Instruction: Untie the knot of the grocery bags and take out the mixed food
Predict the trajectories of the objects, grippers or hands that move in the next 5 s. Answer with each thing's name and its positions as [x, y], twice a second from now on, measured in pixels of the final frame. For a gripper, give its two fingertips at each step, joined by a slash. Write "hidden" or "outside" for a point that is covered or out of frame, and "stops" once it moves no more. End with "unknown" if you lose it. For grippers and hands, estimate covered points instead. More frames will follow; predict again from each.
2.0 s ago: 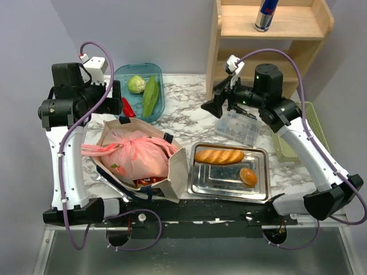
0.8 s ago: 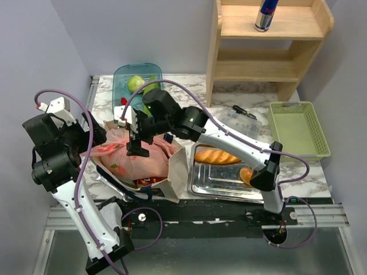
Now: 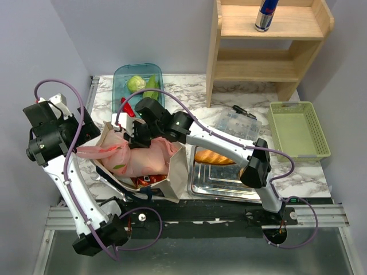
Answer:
pink plastic grocery bag: [135, 156] [136, 132] [170, 92] [193, 84] [197, 89] [201, 93] [204, 97] [206, 104] [205, 114] [204, 124] [174, 147]
canvas tote bag: [140, 160] [140, 160] [140, 160] [141, 161] [140, 160] [138, 160] [136, 160] [128, 152] [109, 132] [91, 113] [84, 110]
red Doritos chip bag: [147, 169] [147, 169] [147, 169] [147, 169] [147, 168] [148, 166] [148, 164] [137, 154] [110, 133] [84, 112] hidden
brown and white chip bag: hidden [122, 165] [122, 165] [122, 165] [121, 164] [121, 160] [120, 157] [114, 146] [100, 123] [87, 101] hidden
robot's left gripper: [76, 141]/[98, 130] [62, 126]/[86, 115] [72, 132]/[94, 123] [91, 150]/[92, 150] [51, 95]/[51, 95] [89, 130]/[110, 132] [93, 146]/[108, 148] [65, 105]/[65, 105] [51, 69]/[74, 74] [54, 61]/[85, 69] [99, 129]/[124, 139]
robot's right gripper: [129, 147]/[129, 146] [127, 125]/[127, 124] [171, 67]/[172, 66] [193, 70]/[194, 70] [201, 70]/[201, 70] [204, 77]/[205, 76] [206, 80]/[207, 79] [210, 83]/[210, 83] [210, 85]/[211, 85] [200, 110]/[201, 109] [163, 137]/[163, 136]

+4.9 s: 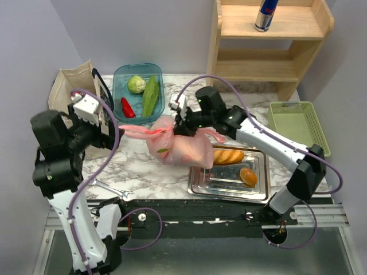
pink plastic grocery bag: [179, 143] [156, 162] [153, 165] [153, 165] [153, 163] [154, 162] [154, 164] [154, 166] [159, 160] [160, 159] [163, 157]
robot's left gripper: [99, 119]/[124, 129] [101, 137]/[124, 147] [122, 143]/[134, 159] [134, 151]/[134, 165] [144, 150]/[140, 163] [143, 154]/[143, 154] [133, 150]/[133, 151] [142, 159]/[142, 159] [134, 157]/[134, 157] [122, 153]/[124, 156] [134, 145]/[141, 159]
robot's right gripper: [172, 132]/[172, 131] [155, 157]/[157, 135] [166, 156]/[167, 139] [162, 178]/[161, 166] [168, 169]/[168, 168] [176, 166]/[176, 166] [190, 167]/[192, 154] [161, 171]/[164, 157] [175, 153]/[176, 153] [184, 151]/[186, 144] [167, 157]/[169, 140]

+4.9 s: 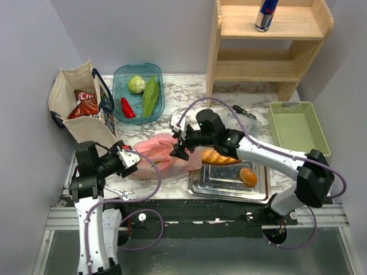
pink plastic grocery bag: [163, 157] [163, 159] [161, 159] [159, 158] [156, 155] [148, 146] [146, 144] [147, 145] [146, 140] [150, 141] [155, 143]
robot's left gripper: [131, 147]/[138, 161] [147, 140]/[152, 152] [152, 148]/[153, 154] [131, 143]/[131, 143] [130, 137]/[131, 137] [110, 131]/[111, 132] [116, 124]/[130, 135] [114, 117]/[120, 119] [82, 134]/[82, 134] [97, 125]/[97, 125] [97, 127]/[113, 139]
robot's right gripper: [169, 154]/[172, 138] [165, 149]/[165, 149] [166, 147]/[167, 147] [188, 145]/[188, 145] [166, 134]/[173, 117] [173, 115]/[173, 115] [172, 117]/[172, 117] [175, 120]/[175, 120] [184, 111]/[184, 111] [174, 100]/[174, 100] [184, 128]/[184, 128]

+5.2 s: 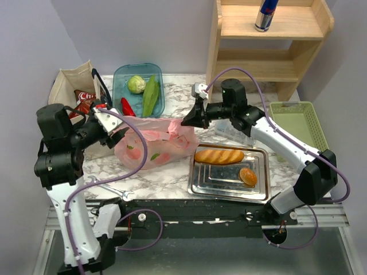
pink plastic grocery bag: [156, 142] [155, 144] [158, 136] [157, 137] [156, 138] [155, 138] [157, 138] [160, 131] [163, 126] [167, 124] [175, 124]
robot's left gripper: [115, 109]/[127, 126] [156, 110]/[159, 127] [154, 124]/[154, 124] [148, 116]/[149, 116] [149, 114]/[149, 114] [149, 117]/[149, 117] [140, 112]/[140, 112] [121, 96]/[121, 96] [122, 104]/[122, 104] [110, 90]/[131, 103] [140, 94]/[155, 103]
robot's right gripper: [181, 123]/[181, 123] [178, 123]/[178, 122] [180, 97]/[188, 87] [200, 131]/[210, 124] [164, 144]/[180, 136] [156, 117]/[175, 118] [188, 134]/[188, 134] [205, 129]/[205, 129] [204, 113]/[204, 113] [197, 111]/[205, 98] [192, 116]/[198, 101]

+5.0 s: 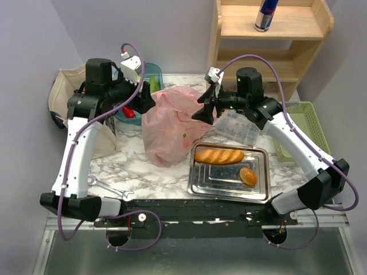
pink plastic grocery bag: [175, 124] [175, 124] [177, 124] [175, 123] [167, 126] [168, 136] [170, 136] [168, 136] [167, 143] [155, 144] [145, 143]
white radish: hidden hidden hidden hidden [173, 128] [174, 131] [175, 132] [175, 135] [171, 141] [164, 140] [158, 141]
robot's left gripper: [141, 94]/[155, 103] [170, 111]/[171, 113] [168, 122]/[169, 124] [152, 129]/[152, 129] [132, 124]/[132, 124] [134, 145]/[134, 146] [133, 145]/[133, 151] [116, 98]/[133, 124] [149, 142]/[154, 150] [126, 177]/[131, 184] [120, 170]/[130, 185]
robot's right gripper: [192, 116]/[197, 101] [191, 124]/[195, 106] [180, 126]/[180, 125] [191, 119]/[191, 119] [173, 166]/[172, 152] [183, 146]/[186, 119] [183, 129]/[189, 112] [176, 123]/[177, 123] [172, 129]/[172, 129] [160, 120]/[160, 120] [185, 151]/[185, 150]

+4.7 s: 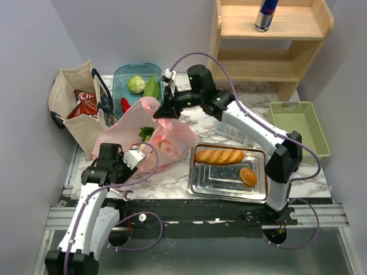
pink plastic grocery bag: [146, 139] [145, 146] [144, 153] [145, 151] [146, 151] [148, 157] [150, 162] [150, 162] [150, 159] stops
cauliflower: hidden hidden [150, 159] [147, 156] [146, 156] [155, 151] [154, 119] [141, 83] [133, 91] [130, 95] [134, 96]
white radish: [157, 140] [158, 142] [160, 144] [161, 143] [162, 144] hidden hidden [157, 148] stops
robot's left gripper: [118, 170]/[124, 178] [125, 160]/[136, 178] [142, 152]/[146, 172] [142, 139]/[145, 159] [145, 143]/[146, 156] [151, 149]/[151, 152] [152, 100]/[155, 104] [132, 76]/[136, 78] [122, 75]/[137, 81] [115, 74]/[135, 84] [154, 127]/[156, 140]
robot's right gripper: [154, 115]/[154, 115] [188, 157]/[189, 157] [181, 144]/[181, 144] [182, 143]/[182, 143] [182, 142]/[182, 142] [183, 142]/[183, 141] [184, 143]/[185, 142] [184, 141]/[184, 140] [184, 142]/[184, 142] [181, 141]/[181, 141] [179, 140]/[179, 139]

